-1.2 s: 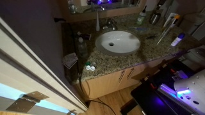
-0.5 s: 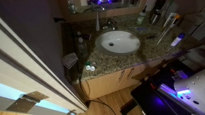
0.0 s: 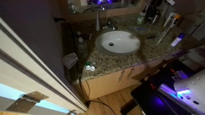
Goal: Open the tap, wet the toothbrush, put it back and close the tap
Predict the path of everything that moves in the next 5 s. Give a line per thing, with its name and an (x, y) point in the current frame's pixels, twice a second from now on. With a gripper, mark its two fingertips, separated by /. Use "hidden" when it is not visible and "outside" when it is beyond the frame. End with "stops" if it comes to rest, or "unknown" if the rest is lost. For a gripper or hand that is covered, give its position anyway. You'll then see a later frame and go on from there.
gripper: (146, 17)/(148, 21) (149, 21)/(150, 25) (143, 22)/(144, 27) (140, 24)/(141, 29) (136, 25)/(137, 30) (136, 25)/(137, 30) (136, 25)/(137, 30) (136, 27)/(137, 31) (136, 29)/(137, 30) (136, 29)/(136, 30) (136, 27)/(136, 28)

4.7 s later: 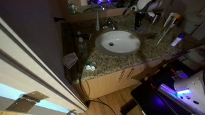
blue toothbrush: (138, 29) (141, 23) (154, 10) (159, 4) (160, 1) (160, 1) (159, 2) (158, 3) (157, 6) (156, 9) (156, 12)
gripper: (135, 29)/(136, 30) (138, 24)/(139, 25) (151, 7)/(151, 8) (153, 3)/(154, 4) outside outside outside outside outside (156, 4)/(156, 4) (156, 7)/(155, 7)

